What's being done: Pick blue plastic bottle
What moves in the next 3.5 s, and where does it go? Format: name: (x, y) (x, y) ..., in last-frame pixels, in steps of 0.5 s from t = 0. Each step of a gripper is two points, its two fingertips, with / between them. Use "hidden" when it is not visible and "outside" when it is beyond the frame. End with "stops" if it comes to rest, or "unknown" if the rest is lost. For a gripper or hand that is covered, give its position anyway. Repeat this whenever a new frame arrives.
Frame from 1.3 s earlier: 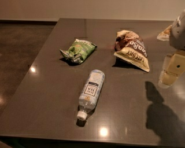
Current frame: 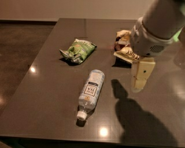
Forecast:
blue plastic bottle: (91, 92) (91, 92) (91, 92) (91, 92) (91, 92) (91, 93) (92, 93) (94, 88)
robot gripper: (121, 42)/(136, 90) (102, 51)/(125, 97) (84, 63)/(115, 106) (75, 71)/(110, 108) (72, 77)/(107, 109) (76, 83)/(102, 106) (83, 88)/(98, 103) (86, 81)/(101, 97)

